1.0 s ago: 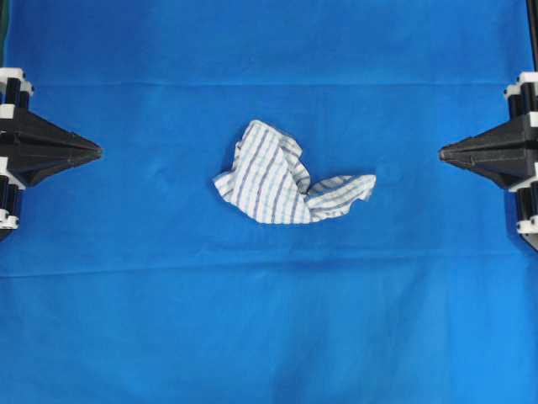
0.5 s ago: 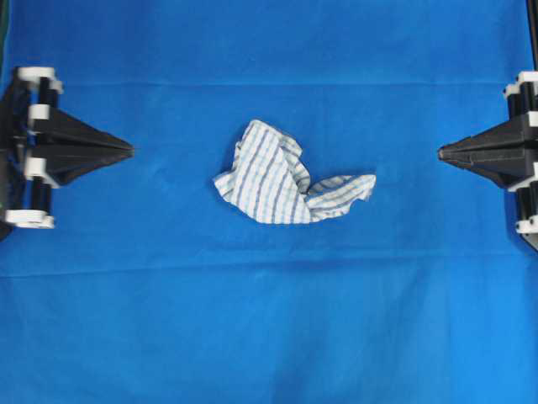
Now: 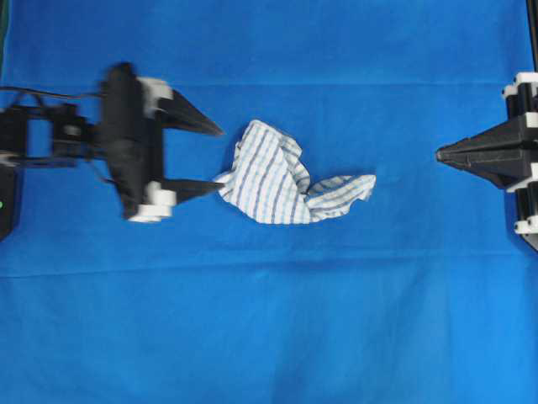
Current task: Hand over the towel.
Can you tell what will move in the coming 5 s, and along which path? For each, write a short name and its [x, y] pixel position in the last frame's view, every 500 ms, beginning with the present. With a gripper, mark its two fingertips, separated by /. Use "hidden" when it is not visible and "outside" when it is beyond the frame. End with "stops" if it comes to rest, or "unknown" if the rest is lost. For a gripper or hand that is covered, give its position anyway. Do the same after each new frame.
blue-striped white towel: [285, 180] [286, 180] [286, 180] [284, 172] [276, 157] [269, 157] [266, 157] [259, 155] [248, 154] [249, 158] [311, 167]
robot's left gripper: [226, 125]/[227, 190] [258, 162]/[260, 216] [257, 177]/[257, 209] [264, 162]/[265, 171] [250, 135]/[249, 147] [246, 130]/[246, 142] [246, 130]/[246, 143] [246, 130]/[246, 142] [246, 135]/[246, 147] [250, 134]/[250, 154] [200, 96]/[198, 177]
robot's right gripper: [433, 177]/[431, 157] [425, 180]/[423, 161] [420, 182]/[418, 162] [420, 181]/[418, 162] [420, 181]/[418, 161] [414, 181]/[413, 161] [341, 225]/[334, 154] [243, 229]/[243, 158] [225, 203]/[227, 162] [230, 200]/[231, 177] [303, 205]/[302, 181]

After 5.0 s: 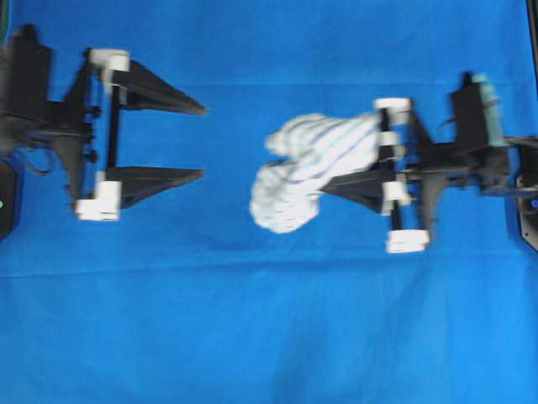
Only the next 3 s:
blue-striped white towel: [311, 167] [340, 165] [316, 164] [291, 162] [281, 161] stops
robot's left gripper: [201, 97]/[199, 177] [160, 93]/[155, 175] stops
robot's right gripper: [303, 205]/[301, 181] [335, 202]/[333, 179] [283, 174]/[286, 154] [285, 195]/[288, 179] [283, 196]/[288, 178] [283, 196]/[293, 140] [330, 179]/[331, 105]

